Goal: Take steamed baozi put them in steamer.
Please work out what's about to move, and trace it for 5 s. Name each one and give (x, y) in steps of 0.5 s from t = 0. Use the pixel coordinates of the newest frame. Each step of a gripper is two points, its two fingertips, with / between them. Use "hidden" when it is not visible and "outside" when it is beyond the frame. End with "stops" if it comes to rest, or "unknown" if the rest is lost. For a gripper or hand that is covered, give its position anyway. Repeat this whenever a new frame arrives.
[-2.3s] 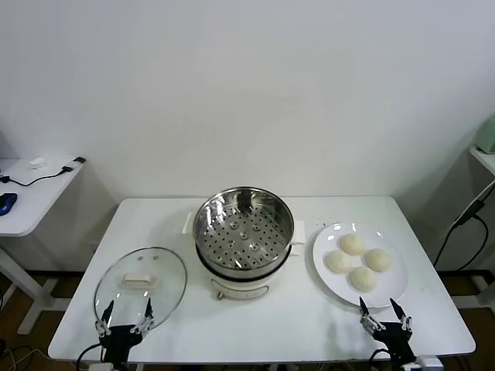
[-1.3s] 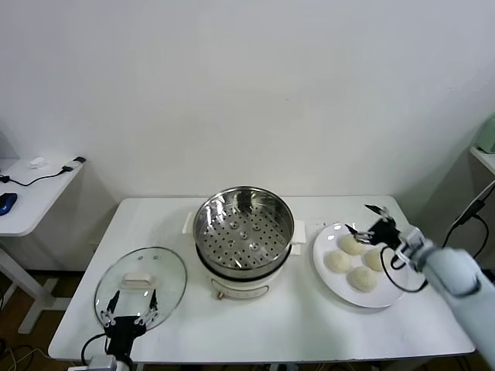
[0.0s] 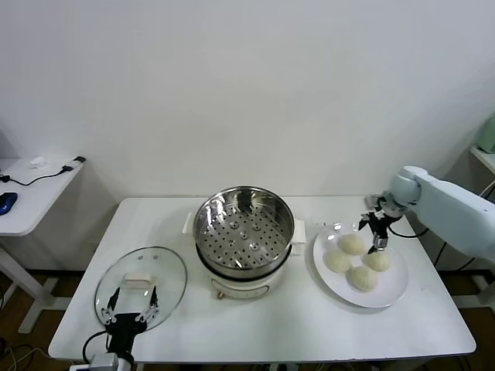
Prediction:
white baozi: (353, 244) (352, 244) (350, 243) (337, 216) (282, 194) (249, 214) (245, 215) stops
robot's left gripper: (118, 289)/(153, 287) (119, 289)/(154, 287) (120, 289)/(155, 287) (123, 286)/(157, 285) (125, 286)/(161, 285) stops
robot's right gripper: (360, 231)/(367, 254) (355, 230)/(360, 253) (354, 232)/(358, 251) (335, 197)/(343, 215) (258, 193)/(277, 208) (238, 208)/(260, 214) (235, 209)/(256, 215) (233, 201)/(260, 209) (270, 172)/(291, 193) (335, 206)/(345, 231) (343, 236)/(348, 260)

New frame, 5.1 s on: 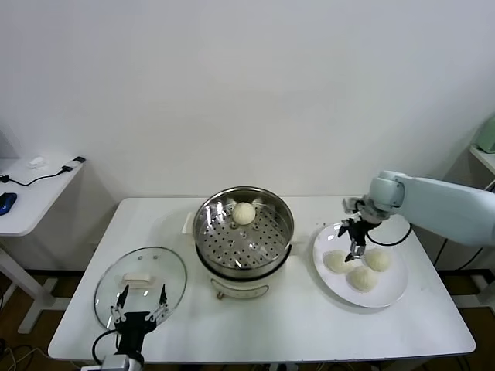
white baozi: (338, 261) (337, 260) (336, 260) (336, 232) (280, 215) (234, 216) (221, 228) stops
robot's right gripper: (342, 238)/(347, 263) (342, 247)/(346, 272) (341, 249)/(344, 268) (335, 212)/(340, 232) (278, 182)/(283, 204) (234, 210)/(237, 232) (225, 219)/(226, 240) (222, 215)/(225, 241) (266, 185)/(272, 211) (357, 221)/(366, 249) (371, 253)/(380, 280)

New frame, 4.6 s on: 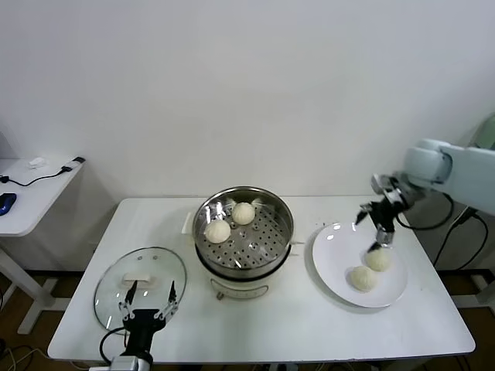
white baozi: (363, 278) (363, 278) (362, 277) (361, 275) (357, 255) (309, 220) (261, 231) (251, 242) (242, 254) stops
robot's right gripper: (364, 231)/(374, 258) (370, 255)/(379, 282) (364, 262)/(370, 289) (363, 265)/(368, 287) (356, 246)/(364, 266) (297, 202)/(315, 219) (246, 230)/(270, 236) (232, 252)/(257, 254) (225, 255)/(255, 258) (245, 220)/(276, 229) (333, 186)/(354, 209)

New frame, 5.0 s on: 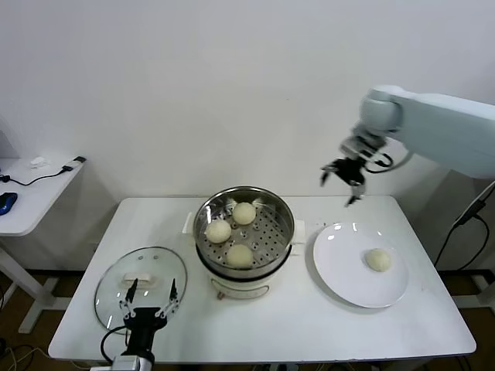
white baozi: (377, 260) (377, 260) (377, 260) (377, 259) (374, 248) (344, 220) (296, 208) (270, 224) (267, 231) stops
robot's right gripper: (333, 186)/(354, 209) (378, 219)/(390, 245) (383, 241)/(391, 266) (379, 246)/(385, 271) (381, 246)/(386, 264) (345, 201)/(350, 220) (288, 197)/(293, 218) (273, 216)/(276, 235) (269, 220)/(273, 241) (268, 208)/(272, 234) (275, 142)/(264, 167)

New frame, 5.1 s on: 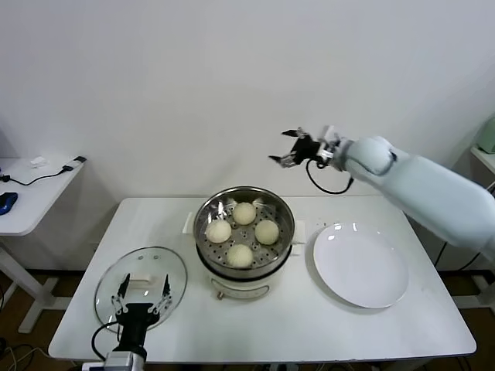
glass lid with white handle: (141, 291) (141, 291) (141, 291) (141, 291) (141, 291) (141, 291) (141, 290) (128, 280) (113, 263) (134, 234) (196, 227)
robot's left gripper: (128, 275)/(165, 276) (123, 277)/(160, 277) (104, 278)/(142, 278) (100, 281)/(125, 291) (116, 281)/(130, 293) (122, 265)/(133, 278) (126, 267)/(131, 275) (124, 268)/(125, 270) (94, 243)/(96, 245) (112, 211)/(113, 213) (178, 202)/(179, 204)
robot's right gripper: (290, 133)/(274, 155) (362, 160)/(337, 171) (384, 227)/(356, 230) (376, 257)/(349, 257) (377, 266)/(349, 266) (382, 271)/(354, 270) (381, 273)/(353, 272) (380, 274)/(352, 273) stops

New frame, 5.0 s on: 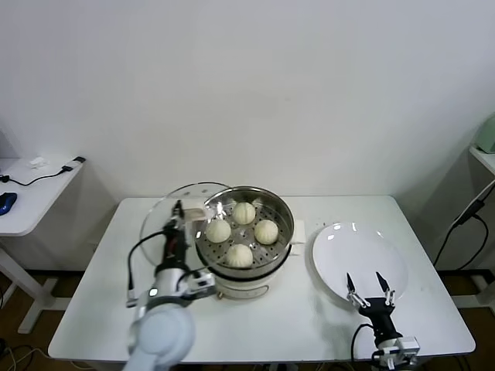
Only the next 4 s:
glass lid with white handle: (193, 227) (235, 220) (249, 225) (244, 228) stops
robot's left gripper: (174, 202)/(175, 204) (220, 194)/(221, 196) (236, 198)/(236, 200) (233, 201)/(233, 203) (231, 202)/(231, 204) (230, 203)/(230, 206) (230, 199)/(234, 215) (216, 194)/(240, 214) (135, 225)/(171, 231)

